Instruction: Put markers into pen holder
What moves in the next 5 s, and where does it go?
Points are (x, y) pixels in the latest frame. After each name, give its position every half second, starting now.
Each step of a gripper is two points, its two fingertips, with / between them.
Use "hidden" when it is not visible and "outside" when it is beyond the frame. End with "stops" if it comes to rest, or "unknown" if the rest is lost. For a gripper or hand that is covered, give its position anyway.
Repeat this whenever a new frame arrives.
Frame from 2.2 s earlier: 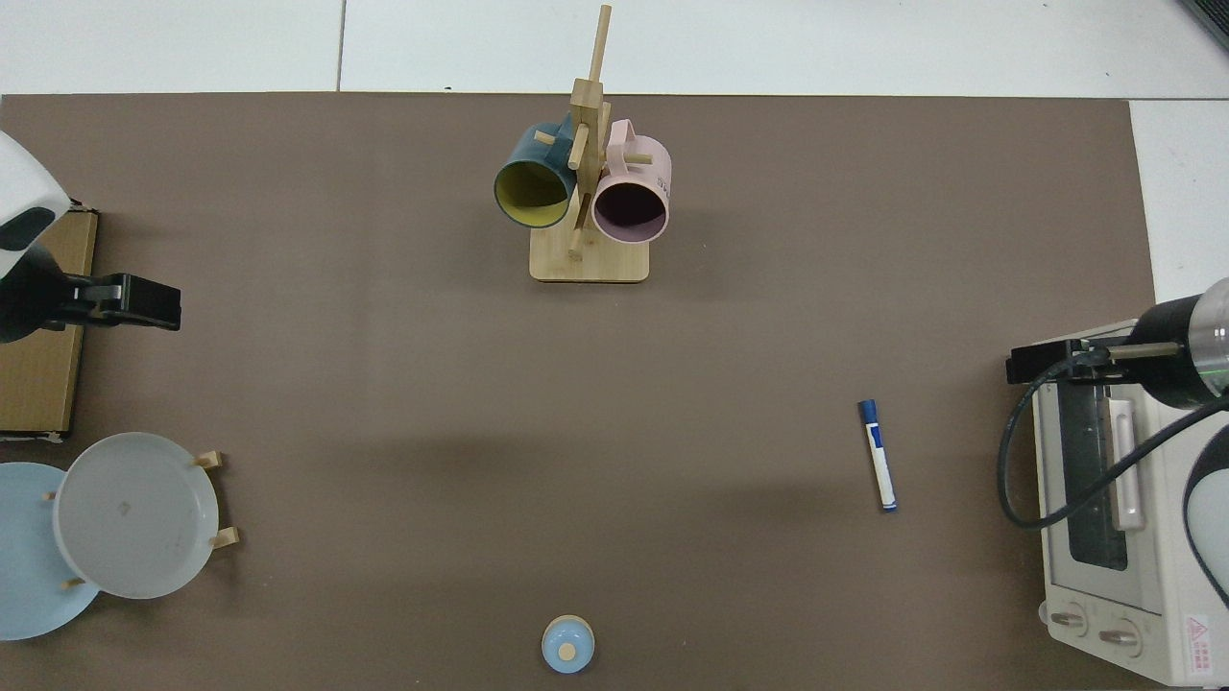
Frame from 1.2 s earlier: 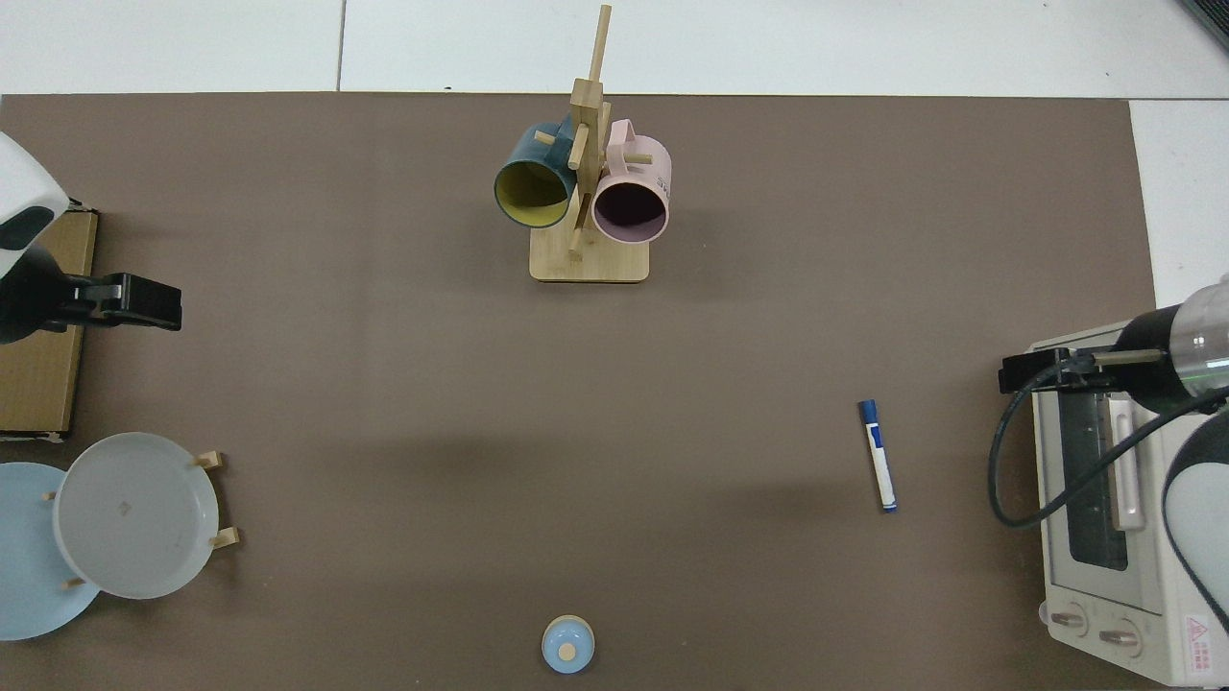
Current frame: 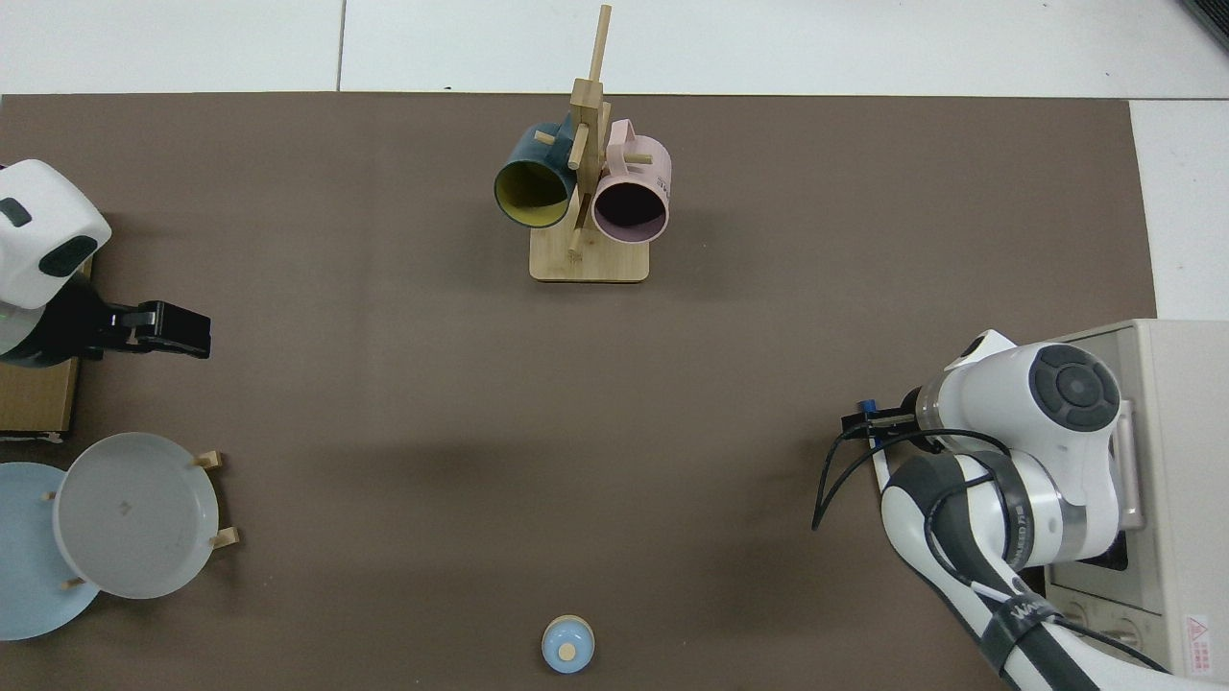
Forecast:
white marker with blue cap: (878, 455) (878, 455) (882, 450) (899, 425) (878, 429) (792, 462) (680, 484) (621, 497) (602, 505) stops
robot's left gripper: (200, 348)/(98, 351) (202, 356)/(101, 352) (197, 377)/(110, 337) (197, 398)/(136, 329) (210, 406)/(179, 318) (303, 422)/(288, 329) (431, 461)/(429, 367) (486, 555)/(495, 459) (553, 574)/(558, 483) (591, 530)/(591, 495) (597, 528)/(597, 493)
robot's right gripper: (920, 427)/(853, 431) (906, 434)/(851, 438) (882, 437)/(870, 438) (899, 408)/(887, 406) (932, 385)/(919, 377) (815, 457)/(806, 442) (705, 483)/(699, 467) (659, 488)/(654, 474) (637, 502)/(632, 487) stops

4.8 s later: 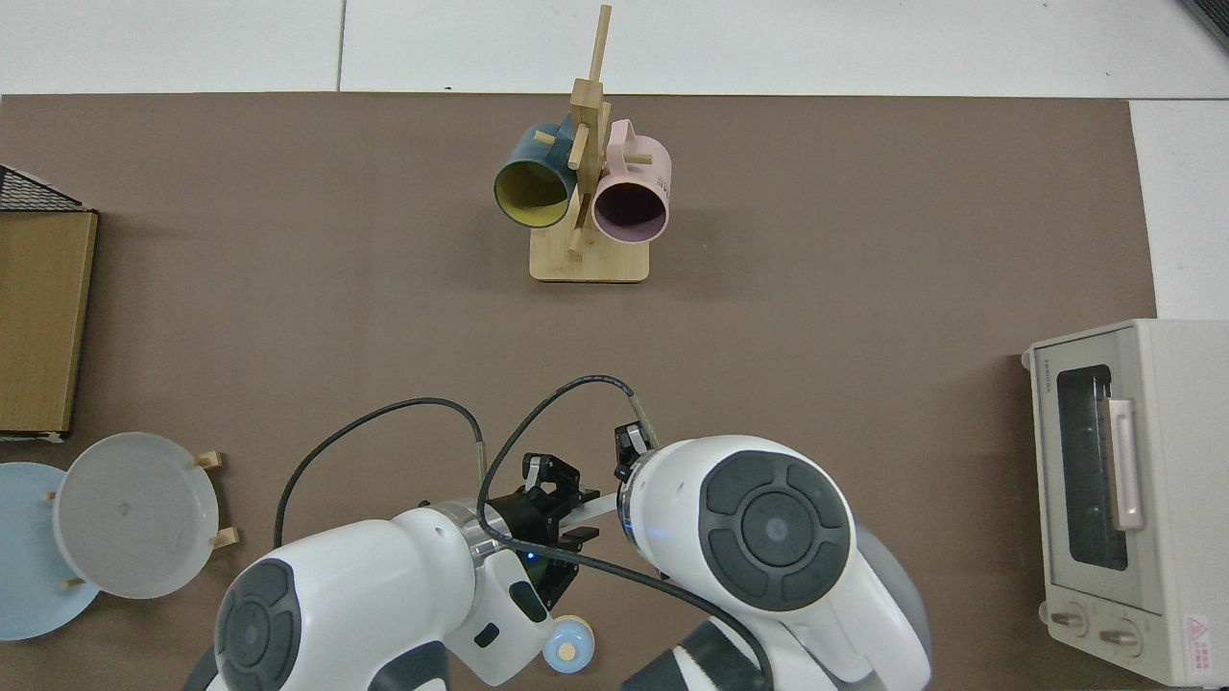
white marker with blue cap: (595, 507) (601, 511) (601, 511) (599, 519) (522, 488) (290, 412) (106, 344) hidden hidden hidden hidden
robot's left gripper: (592, 528)/(592, 493) (599, 519)/(599, 496) (599, 517)/(598, 498) (599, 526)/(599, 507) (507, 505)/(508, 487) (258, 436)/(257, 418) outside outside outside outside outside
robot's right gripper: (637, 501)/(632, 486) (642, 504)/(637, 489) (641, 505)/(636, 490) (652, 521)/(632, 472) (726, 529)/(673, 452) (953, 440)/(865, 397) (1081, 390)/(980, 404) (1089, 388)/(995, 408) (1156, 390)/(1057, 403) (1144, 386)/(1044, 401) (1144, 386)/(1045, 401)

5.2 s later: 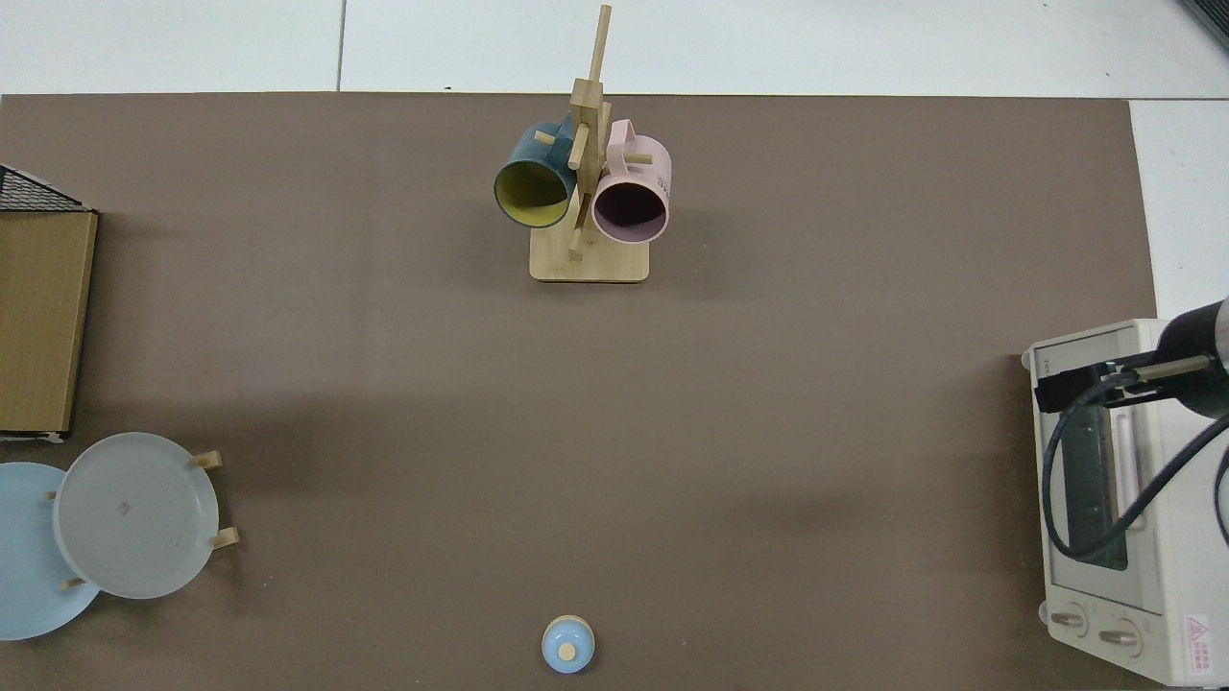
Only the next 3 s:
robot's left gripper: outside outside (96, 381)/(47, 318) (160, 365)/(79, 337) (181, 334)/(86, 331) (134, 318)/(26, 317) (158, 346)/(57, 336)

